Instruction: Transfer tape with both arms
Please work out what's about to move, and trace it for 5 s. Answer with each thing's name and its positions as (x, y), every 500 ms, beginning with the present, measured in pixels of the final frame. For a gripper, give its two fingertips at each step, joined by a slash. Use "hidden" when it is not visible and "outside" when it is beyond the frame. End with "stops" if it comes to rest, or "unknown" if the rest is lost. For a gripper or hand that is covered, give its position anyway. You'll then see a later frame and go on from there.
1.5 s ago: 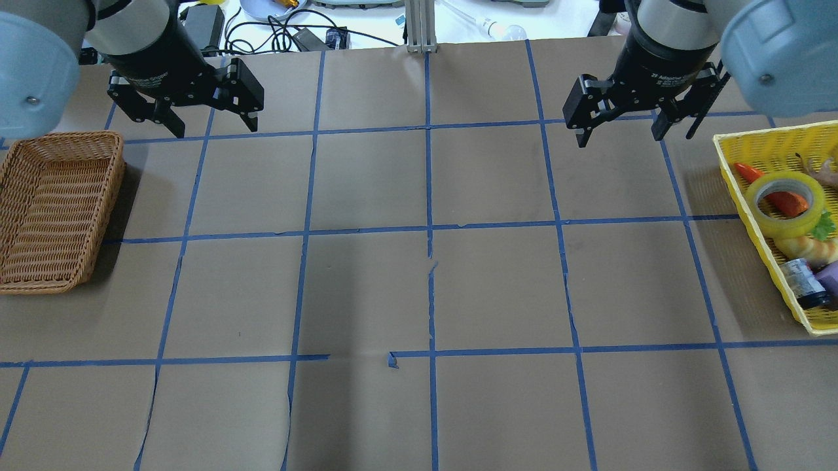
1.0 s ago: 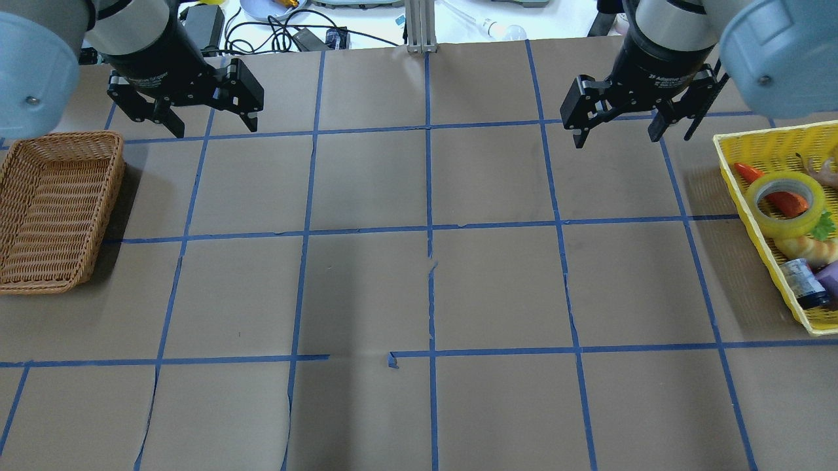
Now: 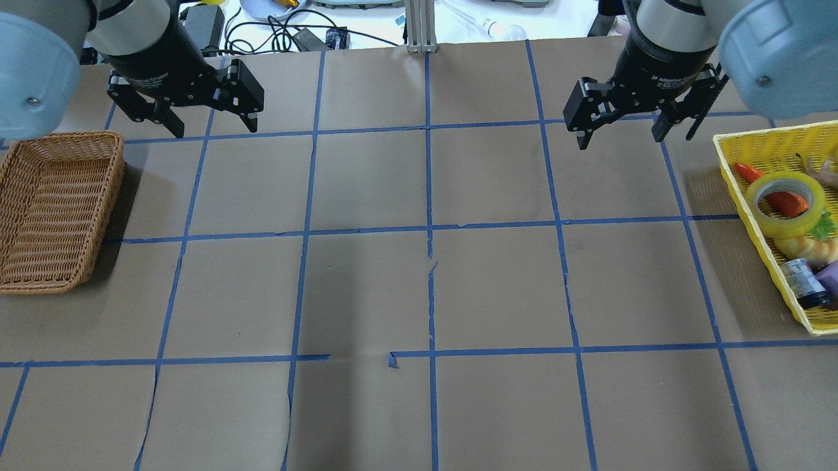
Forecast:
robot's right gripper: (583, 144)/(652, 137) (584, 144)/(653, 137) (584, 144)/(653, 138) (584, 144)/(653, 137) (585, 144)/(654, 137) (585, 145)/(654, 138) (598, 140)/(666, 133) (730, 126)/(799, 115) (829, 160)/outside (815, 209)/outside (810, 212)/outside

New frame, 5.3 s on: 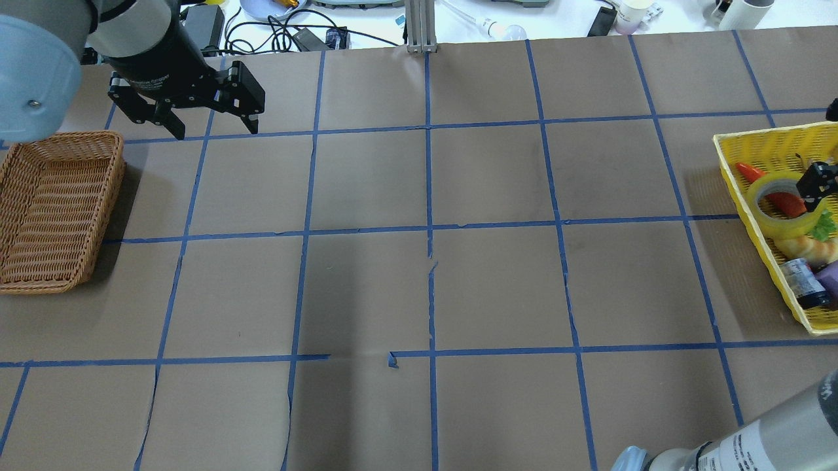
yellow tape roll: (784, 205) (786, 205) (793, 204) (786, 161) (761, 123) (562, 120) (472, 200) (426, 260) (420, 292) (425, 306) (428, 308)
robot's right gripper: (813, 207)/outside (805, 208)/outside (816, 212)/outside (837, 188)/outside (794, 117)/(810, 115) (587, 125)/(599, 127) (465, 202)/(476, 205) (444, 271)/(455, 274) (442, 296)/(453, 299) (448, 313)/(459, 316) (435, 292)/(471, 301)

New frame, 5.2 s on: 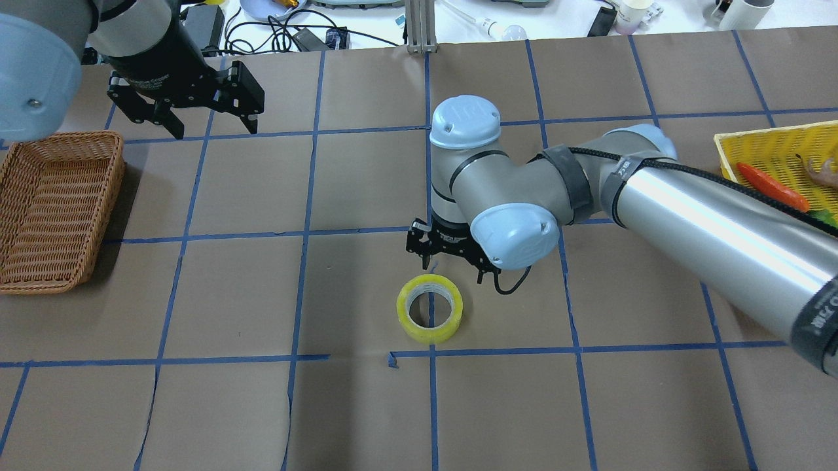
yellow tape roll: (429, 309) (429, 309) (429, 309) (429, 309) (429, 309) (430, 306) (398, 275) (350, 233) (226, 184) (101, 186) (38, 194)
robot's left gripper: (185, 134)/(253, 128) (226, 153)/(288, 147) (325, 222)/(378, 217) (373, 277)/(423, 276) (383, 298)/(430, 299) (394, 303)/(422, 304) (390, 287)/(402, 288) (322, 236)/(334, 235) (202, 183)/(215, 182) (71, 185)/(83, 186) (6, 191)/(16, 193)
robot's right gripper: (432, 266)/(478, 279) (505, 164)/(562, 174) (614, 109)/(682, 116) (627, 109)/(698, 115) (606, 110)/(678, 110) (579, 124)/(650, 122) stops

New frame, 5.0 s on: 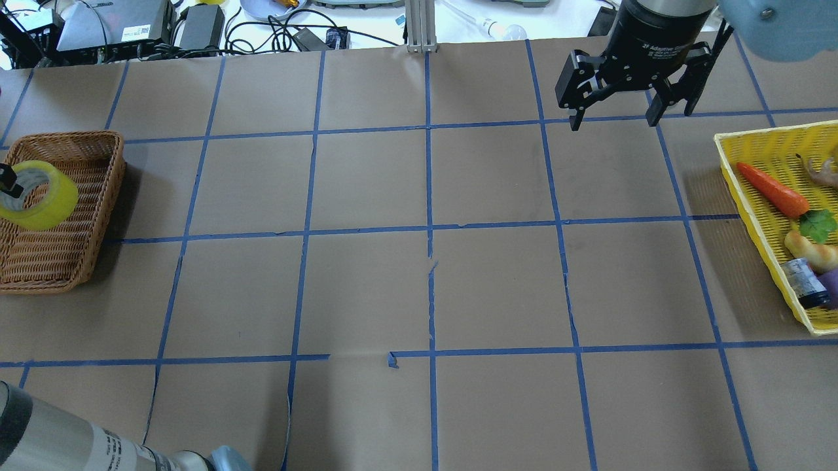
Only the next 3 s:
yellow tape roll: (34, 195) (51, 206) (63, 213) stops
robot's left gripper: (6, 191)/(17, 193) (29, 205)/(39, 207) (14, 171)/(43, 178) (112, 118)/(158, 120) (194, 147)/(259, 138) (190, 169)/(261, 160) (189, 169)/(260, 160)
robot's right gripper: (576, 126)/(646, 122) (576, 126)/(647, 122) (578, 125)/(649, 122) (577, 125)/(647, 121) (579, 125)/(649, 122) (579, 127)/(650, 122) (585, 140)/(654, 129)

